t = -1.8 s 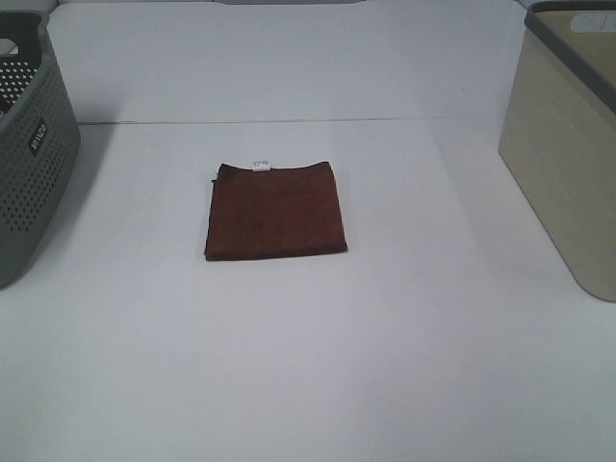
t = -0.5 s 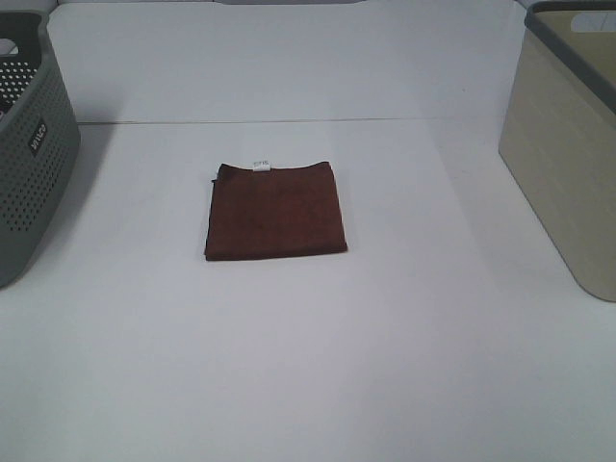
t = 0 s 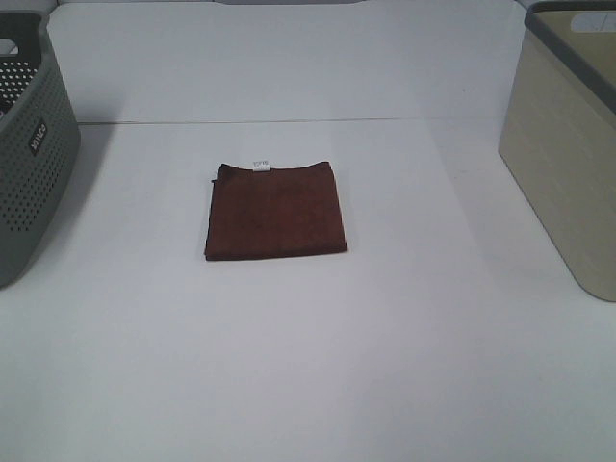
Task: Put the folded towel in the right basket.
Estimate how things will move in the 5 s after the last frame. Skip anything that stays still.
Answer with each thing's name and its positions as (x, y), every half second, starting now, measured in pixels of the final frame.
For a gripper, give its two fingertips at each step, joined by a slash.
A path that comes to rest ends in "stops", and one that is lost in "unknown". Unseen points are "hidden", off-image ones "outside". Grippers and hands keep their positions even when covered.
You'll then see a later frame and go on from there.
black robot gripper: outside outside outside outside outside outside (513, 77)/(600, 100) (384, 158)/(456, 177) (333, 159)/(388, 188) (318, 178)/(368, 203) (302, 196)/(347, 218)

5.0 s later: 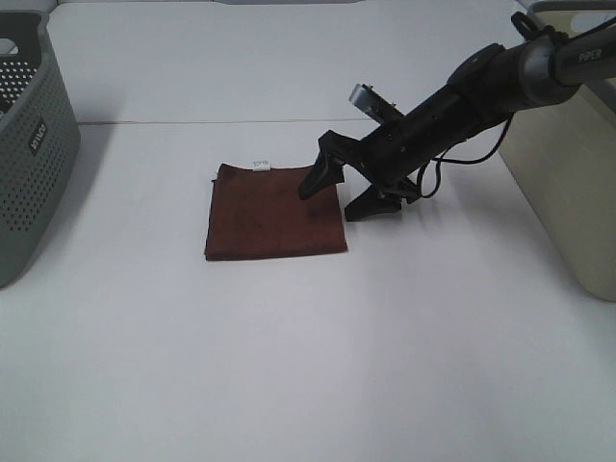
folded brown towel: (275, 213) (257, 213) (292, 187) (393, 123) (503, 80) (584, 49) hidden hidden hidden hidden hidden
black robot gripper: (302, 196)/(347, 218) (287, 206)/(303, 208) (302, 161)/(310, 162) (395, 87)/(401, 89) outside outside outside outside outside outside outside

